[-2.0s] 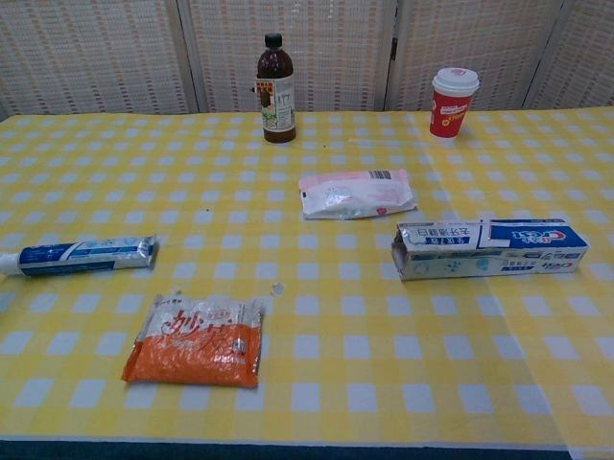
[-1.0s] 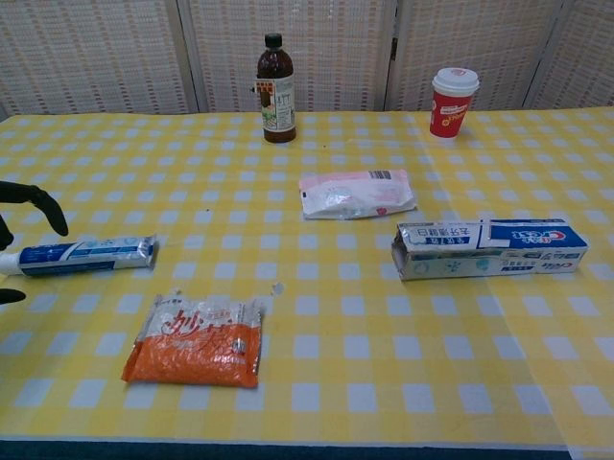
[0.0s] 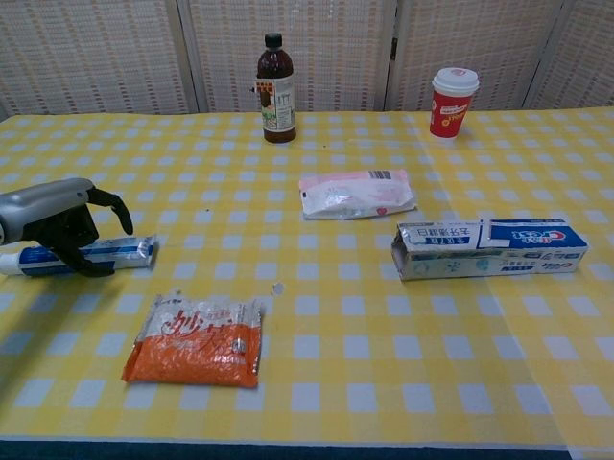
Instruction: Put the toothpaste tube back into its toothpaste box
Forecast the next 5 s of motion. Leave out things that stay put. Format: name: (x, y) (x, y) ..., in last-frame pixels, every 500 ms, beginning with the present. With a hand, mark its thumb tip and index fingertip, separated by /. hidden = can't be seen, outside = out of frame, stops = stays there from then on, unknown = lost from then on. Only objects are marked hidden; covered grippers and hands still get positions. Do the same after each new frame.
blue and white toothpaste tube: (78, 256) (78, 256) (82, 250) (82, 238) (96, 230) (110, 220) (113, 218) (112, 169) (134, 91) (158, 47) (186, 34)
Crest toothpaste box: (489, 249) (489, 249) (489, 249) (489, 249) (489, 249) (489, 249) (499, 256) (480, 233) (411, 200) (344, 204) (284, 206)
left robot hand: (113, 272)/(130, 233) (121, 273)/(134, 236) (128, 257)/(131, 230) (115, 229)/(116, 196) (99, 207)/(96, 162) (97, 197)/(89, 140) (97, 195)/(87, 135) (94, 142)/(80, 82) (109, 37)/(99, 14) outside outside
right robot hand: outside outside outside (612, 264)/(578, 181) (558, 266)/(505, 182) (519, 268)/(475, 200) (510, 267)/(486, 225) (492, 248)/(478, 205) (428, 225)/(424, 177) (362, 230)/(364, 183) (304, 235)/(309, 189)

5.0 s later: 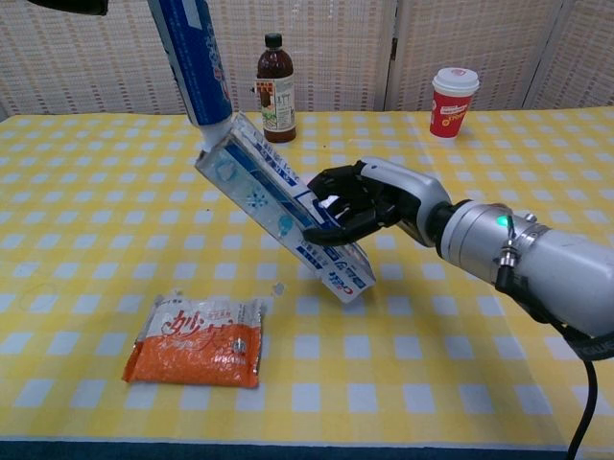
blue and white toothpaste tube: (186, 34) (177, 31) (173, 22) (176, 6) (193, 14) (209, 27) hidden hidden hidden hidden hidden
Crest toothpaste box: (284, 206) (276, 189) (283, 170) (282, 160) (278, 136) (273, 125) (276, 131) (314, 151) (397, 215) (411, 264) (411, 264)
left robot hand: outside outside outside outside outside outside outside outside (29, 157)/(66, 62) (5, 213)/(46, 105) (0, 218)/(11, 105)
right robot hand: (304, 235)/(309, 189) (296, 217)/(303, 174) (303, 195)/(310, 154) (302, 186)/(312, 148) (300, 167)/(313, 130) (297, 161)/(310, 123) (301, 166)/(313, 124) (337, 182)/(339, 132) (407, 228)/(395, 182) (436, 265)/(412, 216) (489, 242)/(447, 154)

